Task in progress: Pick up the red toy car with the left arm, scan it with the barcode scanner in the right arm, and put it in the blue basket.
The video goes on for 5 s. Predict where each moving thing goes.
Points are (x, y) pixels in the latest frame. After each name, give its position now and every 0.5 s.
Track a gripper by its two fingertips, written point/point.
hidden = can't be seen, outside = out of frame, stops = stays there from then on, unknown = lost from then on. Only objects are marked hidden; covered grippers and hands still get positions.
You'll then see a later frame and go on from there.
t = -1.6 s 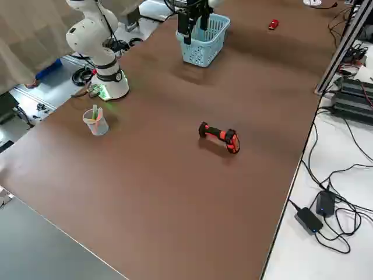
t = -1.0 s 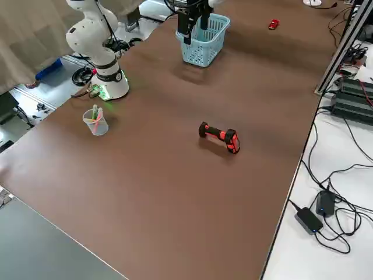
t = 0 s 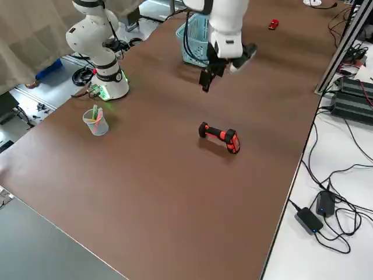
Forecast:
red toy car: (273, 24) (273, 24) (273, 24) (273, 24) (273, 24) (273, 24) (273, 24) (274, 21) (277, 15) (266, 11) (245, 8)
black and orange barcode scanner: (221, 136) (221, 136) (221, 136) (221, 136) (221, 136) (221, 136) (222, 136) (223, 132) (226, 122) hidden hidden
robot's left gripper: outside outside (294, 4)/outside (287, 14)/(277, 9) (284, 18)/(273, 14) (283, 22)/(273, 19) (283, 23)/(273, 20) (281, 24)/(276, 22) (285, 18)/(279, 16) (287, 9)/(280, 7) (282, 0)/outside
robot's right gripper: (207, 90)/(220, 76) (213, 114)/(224, 100) (215, 134)/(225, 121) (219, 140)/(229, 127) (219, 143)/(228, 132) (222, 140)/(227, 133) (222, 139)/(226, 134) (222, 138)/(226, 133) (224, 130)/(228, 125) (231, 100)/(235, 94) (230, 53)/(234, 46)

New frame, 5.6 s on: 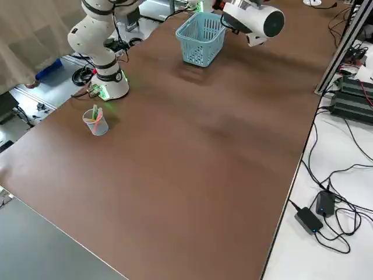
red toy car: (221, 5) hidden hidden hidden hidden hidden hidden (218, 8) (214, 13) (208, 23) (201, 32)
black and orange barcode scanner: hidden hidden hidden hidden hidden (228, 10) (227, 29) (225, 48) (224, 61) (222, 71) (220, 81)
robot's left gripper: (270, 1)/outside (263, 11)/(256, 8) (264, 11)/(256, 8) (264, 11)/(256, 8) (264, 11)/(256, 8) (264, 10)/(256, 8) (261, 9)/(254, 7) (236, 9)/(230, 5) (219, 15)/(214, 10) (213, 24)/(207, 20) (209, 32)/(204, 28)
robot's right gripper: (234, 19)/(238, 11) (242, 3)/outside (242, 3)/outside (237, 7)/outside (236, 8)/outside (232, 14)/(236, 7) (231, 29)/(234, 22) (226, 55)/(230, 49) (222, 62)/(227, 57) (219, 64)/(225, 59) (218, 81)/(223, 76)

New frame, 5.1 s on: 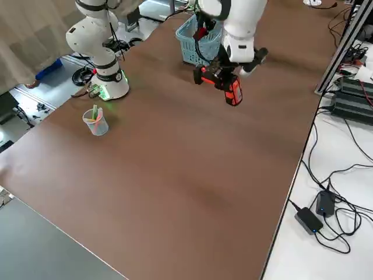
red toy car: (200, 34) (203, 40) (202, 44) (200, 47) (200, 50) stops
black and orange barcode scanner: (220, 83) (218, 116) (219, 127) (222, 133) (223, 136) stops
robot's left gripper: (209, 34)/(204, 30) (211, 42)/(206, 38) (212, 44)/(207, 40) (213, 46)/(206, 41) (215, 45)/(206, 38) (228, 24)/(217, 17) outside outside outside outside outside
robot's right gripper: (218, 87)/(223, 81) (215, 121)/(220, 116) (220, 135)/(224, 130) (223, 138)/(227, 133) (223, 139)/(227, 133) (222, 142)/(231, 128) (232, 132)/(240, 118) (229, 103)/(238, 88) (214, 70)/(226, 56) (192, 36)/(206, 23) (182, 24)/(196, 12)

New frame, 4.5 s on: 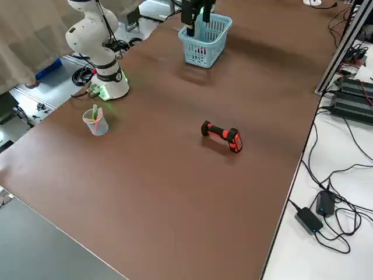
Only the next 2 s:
robot's right gripper: (192, 36)/(206, 23) (182, 24)/(196, 12) (176, 25)/(191, 12) stops

